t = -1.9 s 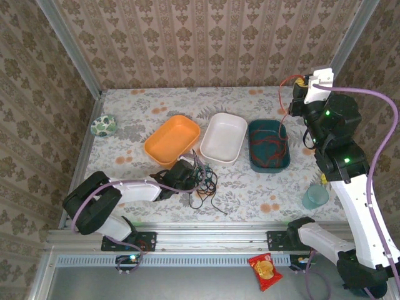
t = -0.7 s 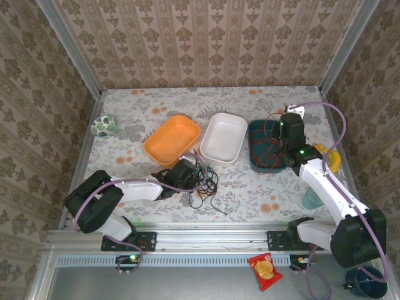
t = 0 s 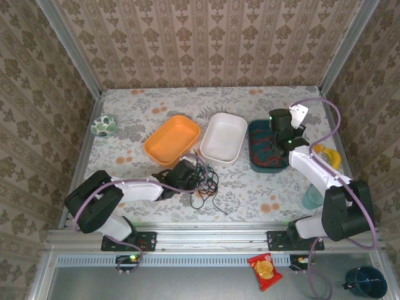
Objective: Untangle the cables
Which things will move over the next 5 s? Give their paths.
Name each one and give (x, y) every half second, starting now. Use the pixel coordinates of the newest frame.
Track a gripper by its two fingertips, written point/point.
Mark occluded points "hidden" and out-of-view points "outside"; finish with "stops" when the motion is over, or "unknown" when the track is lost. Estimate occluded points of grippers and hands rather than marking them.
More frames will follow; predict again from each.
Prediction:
short black cable: (207, 177) (207, 177) (207, 177) (207, 177) (207, 177) (207, 177) (207, 177) (212, 168) (235, 125) (250, 100) (231, 128)
robot's right gripper: (294, 121)/(294, 121) (278, 139)/(278, 139) (269, 145)/(270, 145) (271, 148)/(273, 149) (267, 141)/(279, 146) (265, 138)/(277, 143) (218, 165)/(228, 164) (214, 173)/(214, 173) (252, 116)/(252, 116) (259, 94)/(259, 94) (231, 121)/(231, 121)

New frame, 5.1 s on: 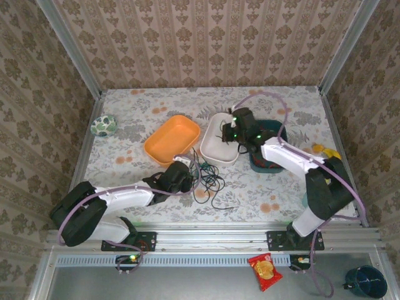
short black cable: (227, 133) (224, 146) (225, 148) (226, 146) (229, 142) stops
long black cable: (212, 184) (212, 184) (212, 184) (212, 184) (212, 184) (212, 184) (212, 184) (212, 184) (212, 184) (213, 172) (219, 157)
robot's right gripper: (225, 128)/(225, 128) (214, 144)/(225, 142) (246, 130)/(257, 132) (260, 138)/(269, 140) (270, 133)/(270, 133) (277, 140)/(277, 140) (268, 142)/(275, 144) (240, 148)/(250, 148) (211, 174)/(218, 172) (217, 156)/(217, 156) (249, 110)/(249, 110)

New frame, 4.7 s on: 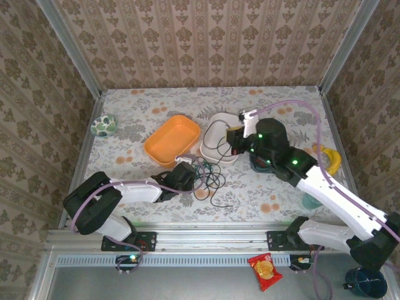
long black cable: (214, 165) (222, 152) (231, 138) (236, 127) (240, 120) (244, 112) (255, 111) (261, 108) (233, 105) (207, 143) (205, 167)
medium black cable: (203, 178) (200, 181) (198, 183) (201, 184) (213, 183) (211, 180) (205, 180) (203, 179) (197, 183) (192, 185) (189, 187)
robot's left gripper: (186, 177)/(187, 177) (186, 176)/(186, 176) (178, 175)/(189, 178) (165, 174)/(186, 178) (176, 176)/(195, 183) (195, 166)/(211, 174) (186, 169)/(201, 174) (180, 170)/(198, 172) (183, 170)/(184, 170) (179, 169)/(180, 169) (175, 173)/(176, 173)
robot's right gripper: (227, 131)/(227, 131) (255, 102)/(255, 102) (271, 85)/(271, 85) (292, 49)/(292, 49) (281, 17)/(281, 17) (286, 8)/(286, 8) outside outside outside (234, 53)/(234, 53) (241, 100)/(241, 100)

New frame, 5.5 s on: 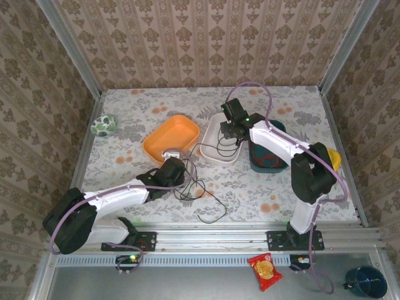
long black cable: (208, 171) (208, 171) (208, 171) (208, 171) (211, 144) (219, 118) (225, 106) (246, 90) (243, 98) (229, 115) (228, 123)
robot's right gripper: (228, 129)/(233, 128) (215, 134)/(229, 133) (192, 156)/(200, 156) (189, 153)/(191, 154) (202, 118)/(202, 118) (224, 76)/(224, 76) (236, 51)/(236, 51) (250, 29)/(250, 29) (246, 41)/(246, 41) (229, 57)/(229, 57) (231, 81)/(231, 81)

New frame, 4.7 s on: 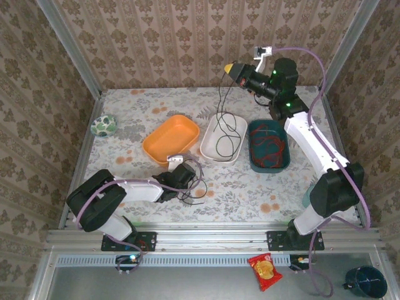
long black cable: (227, 120) (230, 125) (227, 134) (223, 141) stops
medium black cable: (193, 189) (193, 189) (193, 189) (191, 189) (190, 186) (190, 185) (190, 184) (191, 183) (196, 179) (205, 155) (229, 107)
robot's left gripper: (177, 174)/(178, 174) (177, 174)/(178, 174) (177, 174)/(178, 174) (175, 176)/(176, 176) (176, 172)/(177, 172) (176, 170)/(177, 170) (177, 170)/(178, 170) (178, 169)/(179, 169) (171, 168)/(186, 169) (165, 172)/(186, 173) (166, 177)/(185, 178)
robot's right gripper: (227, 68)/(227, 68) (239, 84)/(239, 84) (229, 110)/(229, 110) (223, 144)/(223, 144) (221, 143)/(221, 143) (224, 136)/(235, 137) (221, 145)/(231, 144) (199, 181)/(205, 177) (208, 175)/(208, 175) (223, 134)/(223, 134) (242, 100)/(242, 100)

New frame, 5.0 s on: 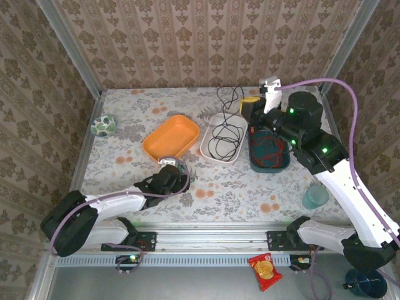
medium black cable: (229, 107) (229, 110) (222, 137) stops
thin green cable: (184, 173) (184, 173) (184, 173) (184, 174) (183, 176) (183, 178) (185, 176) (192, 169) (195, 163) stops
robot's left gripper: (166, 176)/(185, 177) (167, 175)/(186, 176) (167, 175)/(187, 176) (166, 172)/(186, 172) (158, 172)/(177, 170) (153, 176)/(171, 172) (159, 177)/(170, 175) (163, 175)/(170, 174) (173, 176)/(190, 179) (187, 170)/(199, 173) (190, 169)/(196, 171)
robot's right gripper: (241, 101)/(241, 101) (237, 101)/(237, 101) (231, 137)/(231, 137) (231, 135)/(241, 134) (214, 144)/(224, 141) (185, 174)/(192, 171) (189, 170)/(189, 170) (197, 161)/(197, 161) (201, 154)/(201, 154) (198, 152)/(198, 152) (202, 147)/(202, 147)

